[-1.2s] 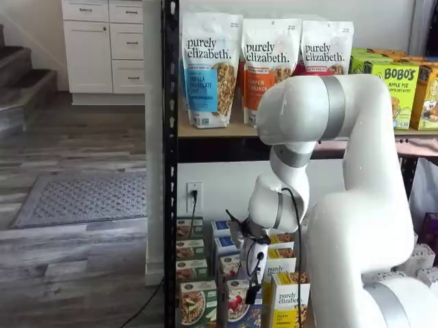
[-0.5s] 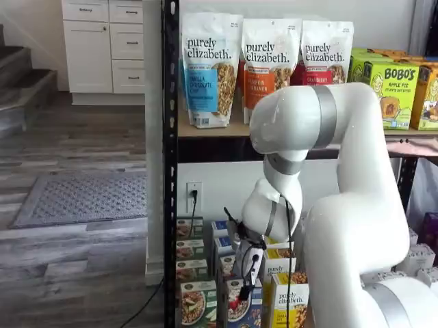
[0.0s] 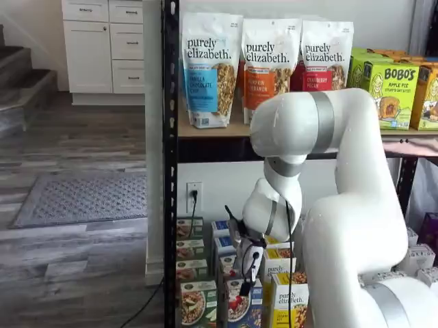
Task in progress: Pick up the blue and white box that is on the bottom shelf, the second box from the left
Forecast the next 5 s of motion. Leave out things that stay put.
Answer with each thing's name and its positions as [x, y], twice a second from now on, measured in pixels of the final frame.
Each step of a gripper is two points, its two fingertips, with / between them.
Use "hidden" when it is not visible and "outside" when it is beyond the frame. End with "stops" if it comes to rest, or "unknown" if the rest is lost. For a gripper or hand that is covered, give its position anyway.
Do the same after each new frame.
blue and white oatmeal box: [243, 307] [243, 307] [243, 307] [243, 307] [243, 307] [243, 307] [244, 308] [244, 309] [245, 309] [247, 311] [250, 314]
robot gripper: [244, 295]/[235, 286] [243, 296]/[234, 287] [242, 298]/[233, 289] [244, 303]/[235, 294] [247, 308]/[236, 298] [247, 312]/[237, 301] [246, 310]/[240, 304] [246, 309]/[240, 304] [246, 309]/[241, 303] [248, 310]/[243, 305] [250, 313]/[245, 308]

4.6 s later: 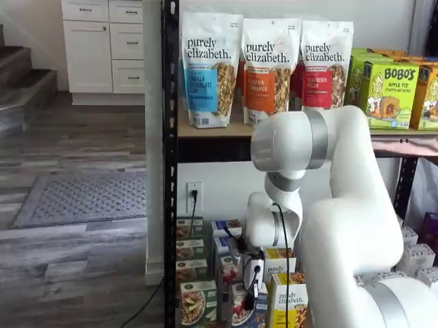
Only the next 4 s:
blue and white oatmeal box: [248, 312] [250, 315] [252, 318] [255, 316] [258, 309] [260, 302] stops
robot gripper: [248, 310]/[243, 305] [251, 314]/[245, 308] [253, 317]/[247, 311] [257, 314]/[250, 309] [259, 308]/[253, 302] [261, 302]/[254, 296] stops

